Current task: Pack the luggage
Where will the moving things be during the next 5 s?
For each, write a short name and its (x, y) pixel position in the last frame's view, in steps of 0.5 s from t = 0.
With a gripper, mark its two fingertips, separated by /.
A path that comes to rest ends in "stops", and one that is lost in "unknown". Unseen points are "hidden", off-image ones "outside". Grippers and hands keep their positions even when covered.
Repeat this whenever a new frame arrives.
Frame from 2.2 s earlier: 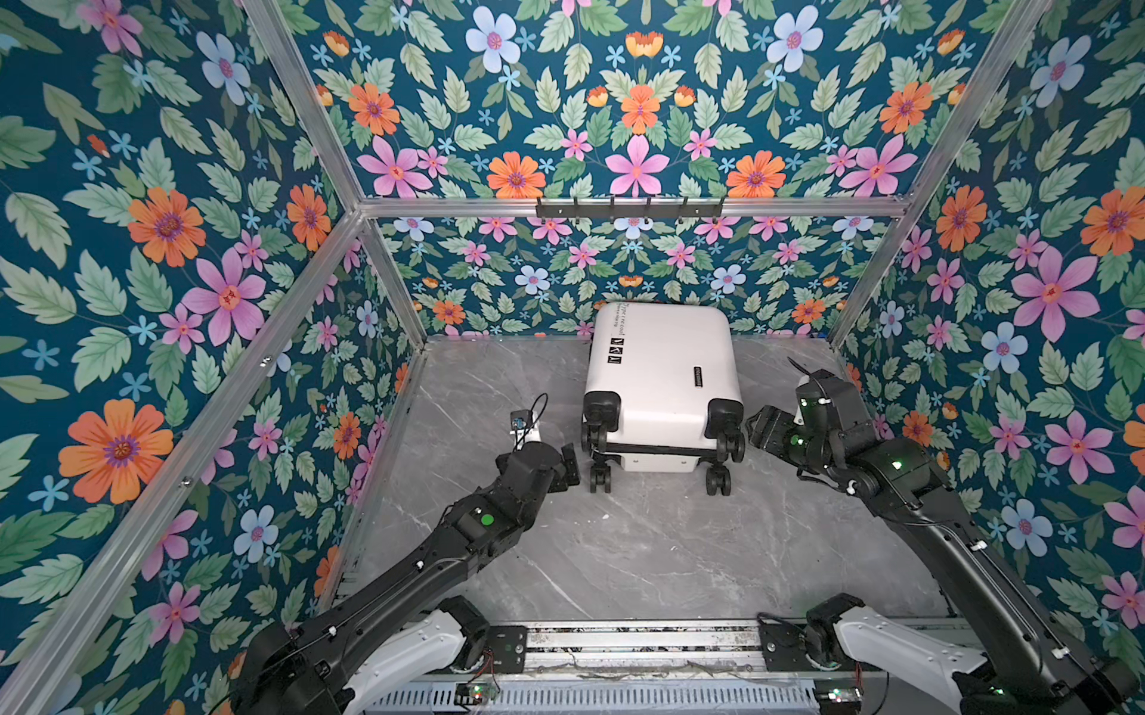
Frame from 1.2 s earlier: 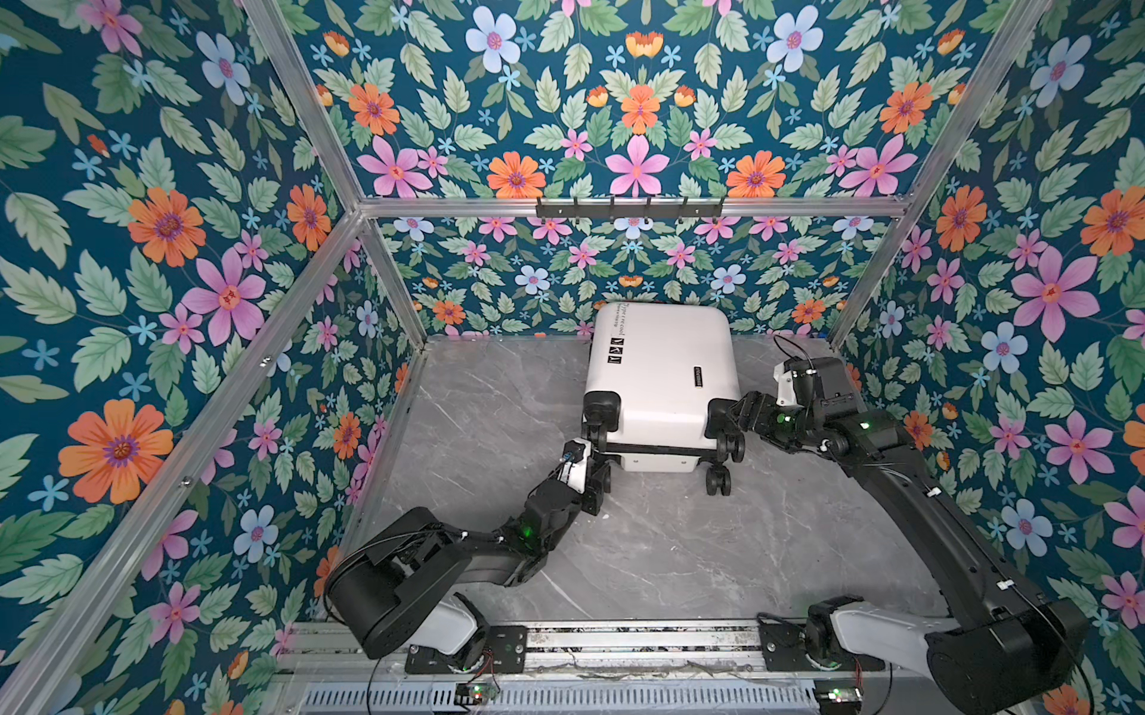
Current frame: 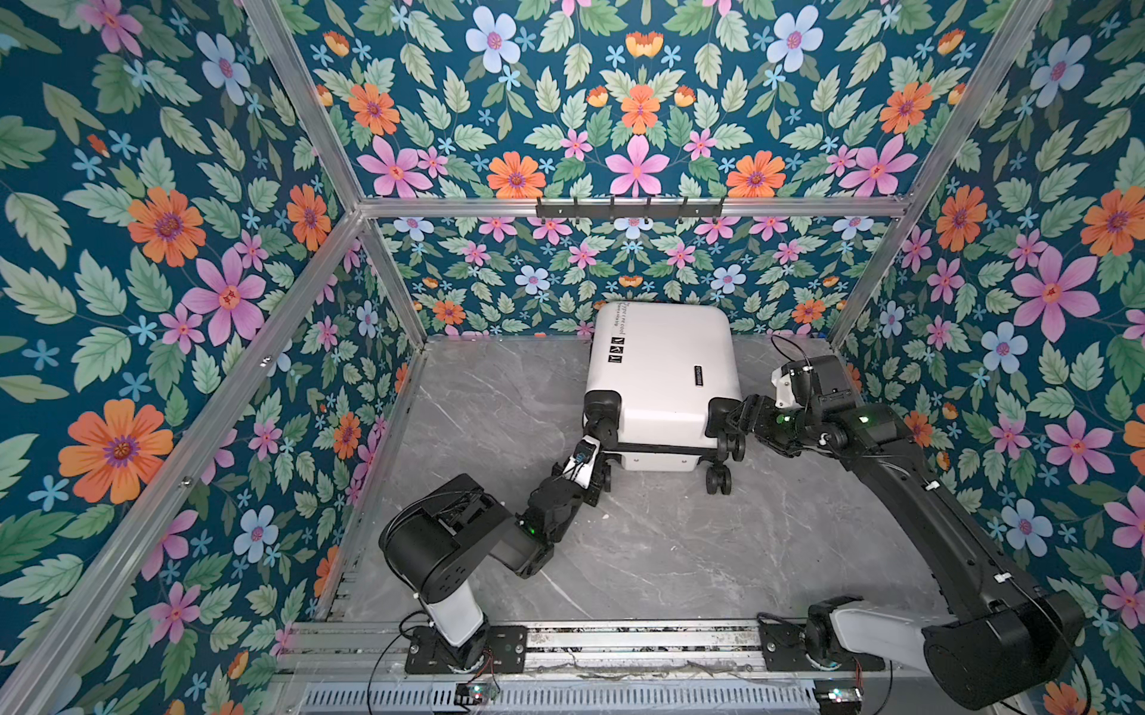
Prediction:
robot's left gripper: (588, 447)/(599, 452) (592, 448)/(593, 448) (591, 451)/(591, 451) (590, 452)/(591, 453) (591, 452)/(592, 452) (587, 454)/(587, 455) (608, 448)/(609, 449) (650, 454)/(650, 455) (552, 388)/(595, 388) (548, 434)/(595, 436) (583, 438)/(626, 445)
robot's right gripper: (728, 418)/(755, 433) (727, 420)/(753, 435) (723, 413)/(758, 432) (715, 425)/(738, 436) (712, 432)/(733, 441) (704, 434)/(718, 442) (684, 440)/(697, 450) (676, 439)/(689, 449) (702, 438)/(715, 448) (711, 438)/(724, 448) (713, 440)/(726, 450)

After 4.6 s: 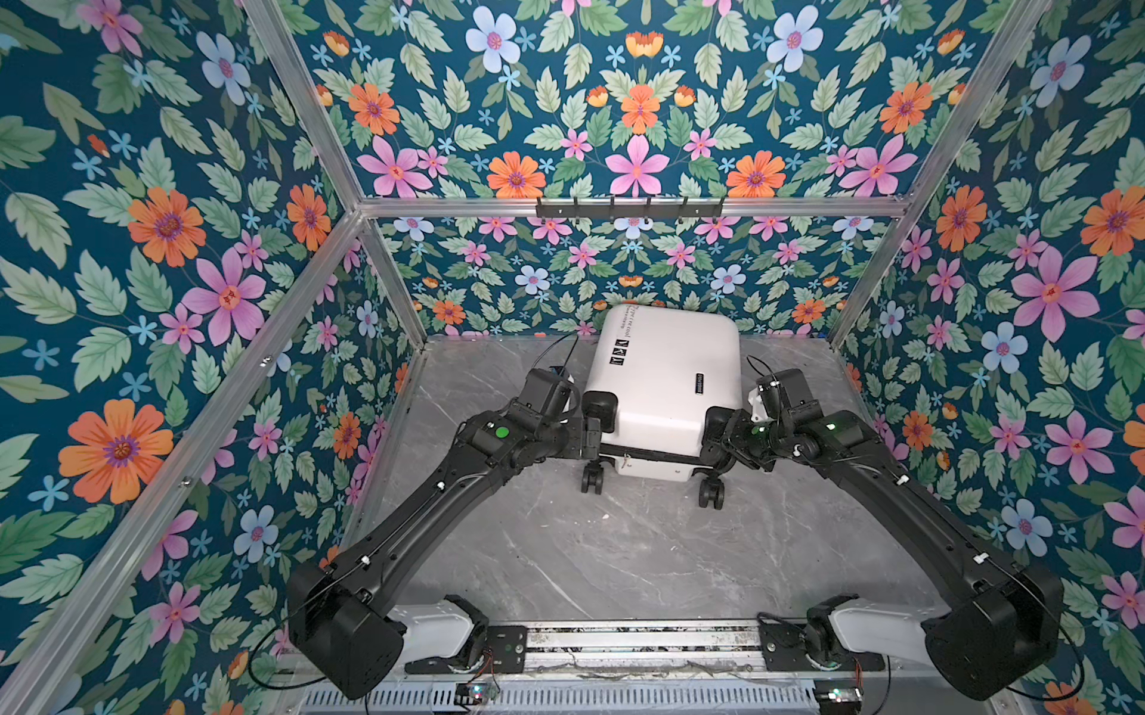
white wheeled suitcase: (664, 395) (666, 397) (664, 395) (646, 395) (656, 390) (658, 386) (652, 382) (639, 380) (639, 380) (652, 380) (656, 378)
robot's left gripper: (554, 434)/(601, 437) (585, 436)/(627, 443) (588, 438)/(605, 440) (582, 445)/(602, 443) (599, 423)/(617, 417) (613, 418)/(631, 412) (612, 413)/(630, 405) (616, 412)/(634, 404) (618, 415)/(636, 406) (625, 412)/(644, 405) (631, 408)/(650, 401)
robot's right gripper: (711, 438)/(724, 448) (713, 441)/(726, 451) (712, 440)/(726, 449) (709, 413)/(733, 424) (704, 429)/(729, 436) (634, 466)/(659, 474) (636, 452)/(659, 462) (645, 431)/(660, 437) (651, 433)/(668, 439) (652, 434)/(670, 439) (644, 449)/(660, 454)

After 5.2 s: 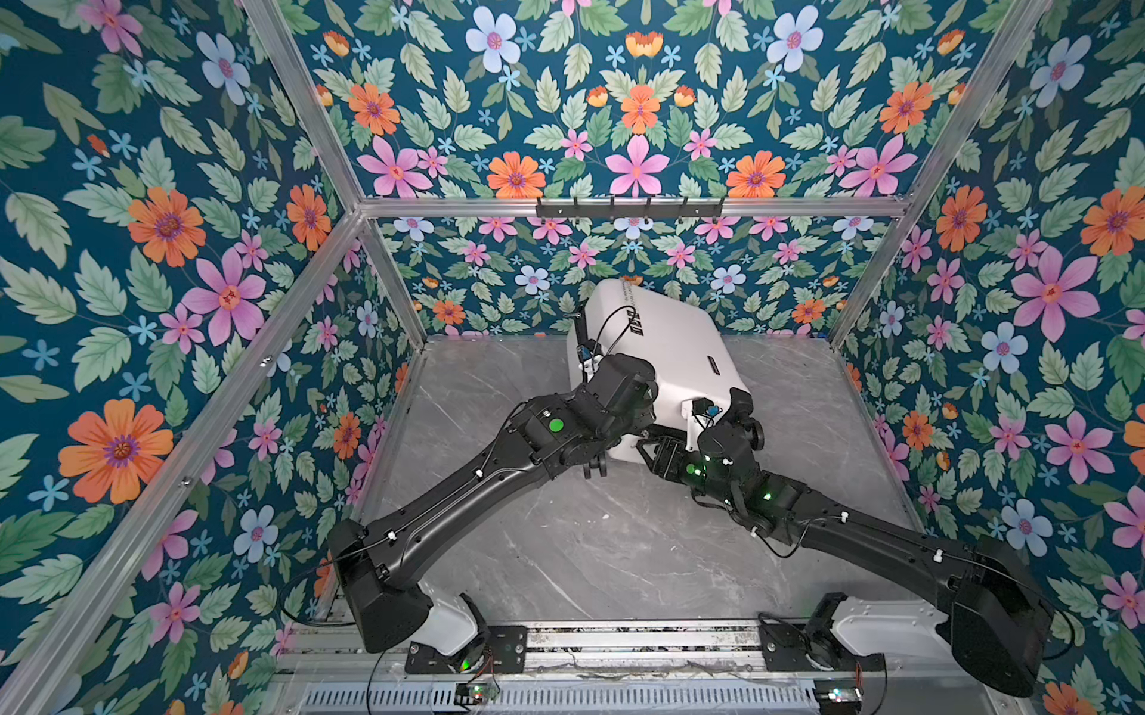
white wheeled suitcase: (655, 377) (653, 375) (651, 374) (649, 373) (649, 372) (650, 373) (652, 377) (654, 382) (657, 390) (652, 399) (646, 405)
robot's left gripper: (630, 407)/(649, 399) (630, 402)/(649, 394) (630, 398)/(649, 390) (629, 397)/(648, 388) (633, 400)/(652, 391) (632, 403)/(651, 395) (630, 405)/(647, 393) (637, 382)/(653, 368) (629, 389)/(643, 375) (597, 462)/(613, 451) (598, 491)/(615, 483)
robot's right gripper: (638, 444)/(655, 449) (636, 433)/(652, 437) (639, 432)/(648, 433) (640, 432)/(645, 432) (637, 427)/(643, 428) (630, 431)/(643, 433) (655, 428)/(682, 429) (671, 436)/(693, 435) (637, 439)/(658, 443) (657, 456)/(687, 458) (646, 505)/(671, 494)

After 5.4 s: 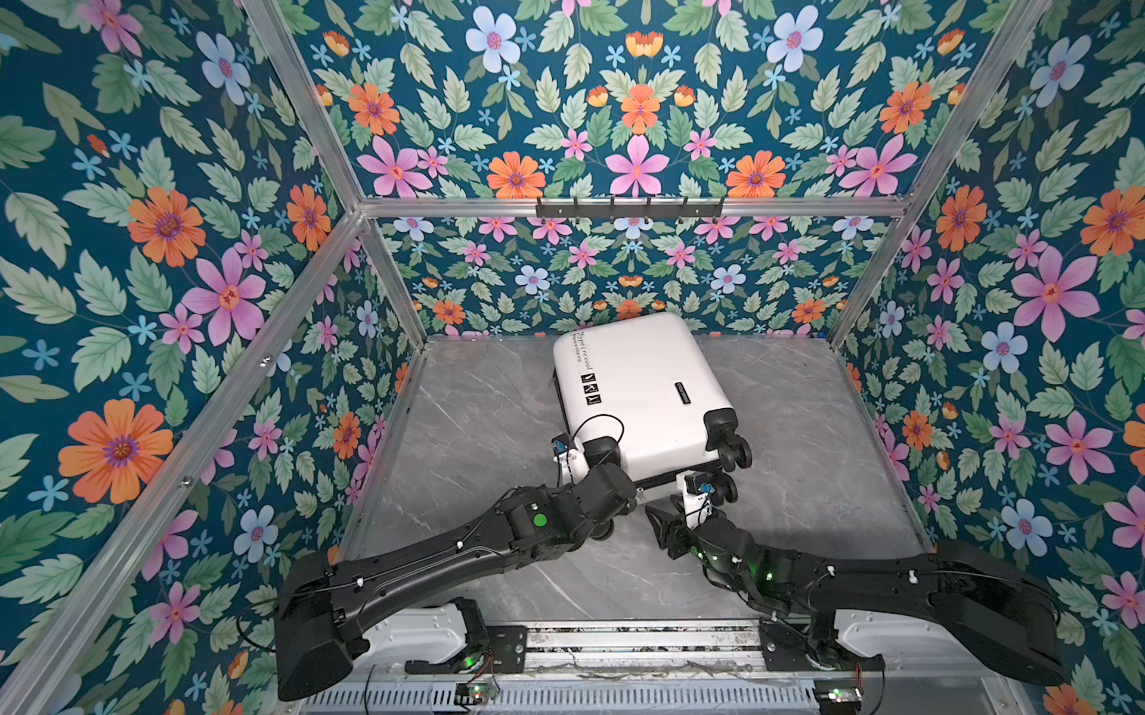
white wheeled suitcase: (642, 409) (644, 413) (637, 410) (635, 409) (635, 410) (635, 412) (635, 414) (626, 418) (616, 423) (605, 427) (583, 427)
robot's left gripper: (599, 491)/(616, 483) (598, 491)/(616, 483) (594, 491)/(611, 482) (594, 490)/(611, 482) (594, 489)/(611, 481) (595, 489)/(612, 480) (588, 482)/(605, 473) (579, 473)/(597, 464) (543, 479)/(560, 469) (526, 445)/(577, 422) (612, 477)/(667, 469)
robot's right gripper: (647, 509)/(670, 500) (631, 506)/(653, 495) (628, 494)/(643, 487) (630, 493)/(637, 490) (622, 494)/(627, 491) (626, 491)/(627, 491) (663, 486)/(664, 486) (736, 483)/(737, 483) (715, 468)/(715, 468) (693, 467)/(693, 467) (658, 479)/(658, 479)

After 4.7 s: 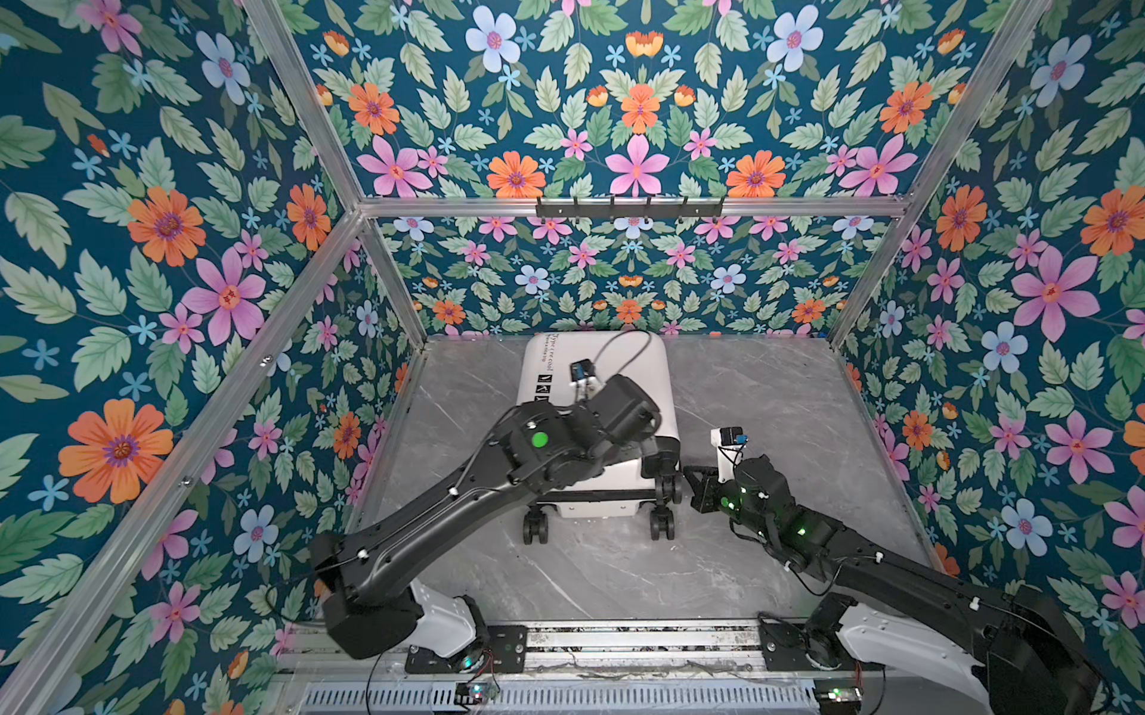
white wheeled suitcase: (598, 427) (576, 427) (576, 427) (575, 427) (571, 425) (565, 421) (562, 418) (560, 417) (551, 419) (542, 421) (534, 424)
robot's left gripper: (589, 442)/(643, 428) (609, 492)/(663, 487) (611, 500)/(657, 501) (627, 493)/(647, 493) (623, 486)/(644, 486) (612, 476)/(633, 475) (607, 469)/(628, 470) (601, 468)/(623, 469) (595, 471)/(616, 473) (588, 471)/(610, 473) (585, 470)/(607, 473)
robot's right gripper: (683, 471)/(683, 471) (656, 477)/(656, 477) (658, 479)/(659, 479) (660, 477)/(660, 477) (656, 443)/(657, 443) (650, 428)/(651, 428) (666, 455)/(666, 455) (656, 456)/(657, 456) (647, 459)/(647, 459) (635, 460)/(635, 460) (627, 462)/(628, 462)

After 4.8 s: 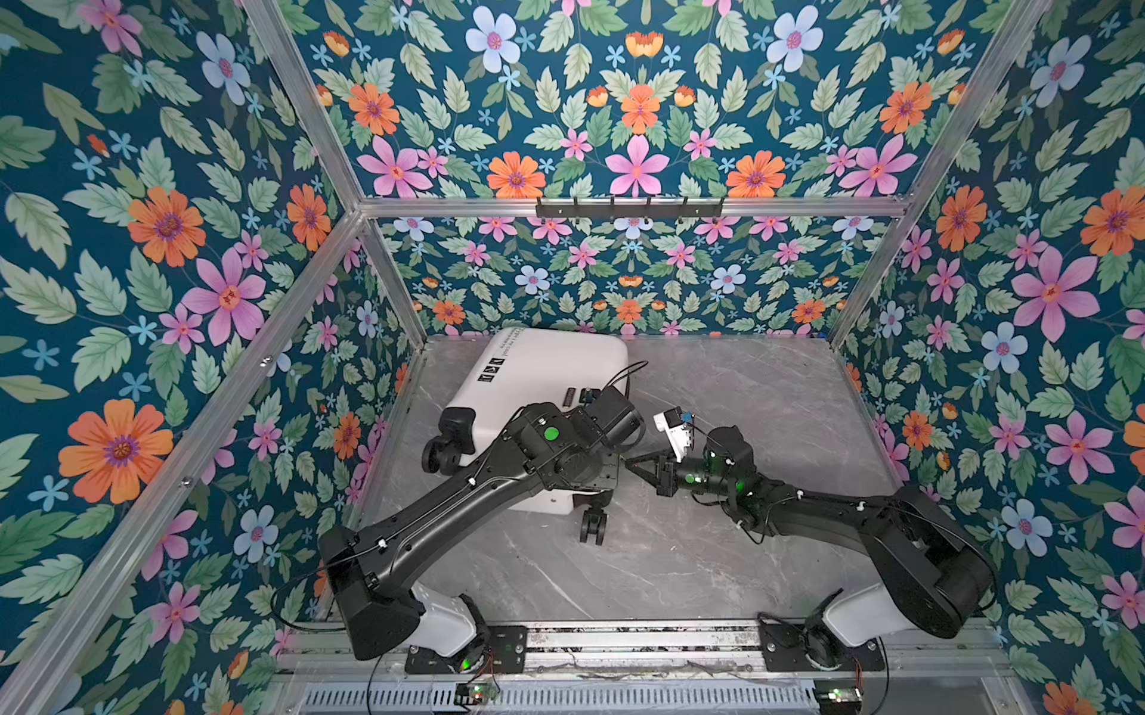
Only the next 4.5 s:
white wheeled suitcase: (535, 424) (533, 424) (533, 424) (535, 425) (550, 430) (563, 437) (570, 438) (567, 432) (468, 426) (490, 433)
robot's left gripper: (585, 470)/(607, 473) (584, 470)/(606, 472) (584, 469)/(606, 471) (586, 474)/(608, 476) (598, 486)/(619, 490) (612, 505)/(633, 512) (577, 509)/(598, 518) (546, 498)/(567, 508) (521, 477)/(543, 477) (601, 481)/(621, 491)
robot's right gripper: (628, 462)/(628, 462) (625, 461)/(627, 460) (621, 459)/(623, 458) (624, 449)/(625, 449) (642, 430)/(643, 430) (669, 397)/(669, 398) (682, 414)/(683, 414) (693, 439)/(693, 439) (677, 481)/(677, 481) (700, 452)/(701, 453)

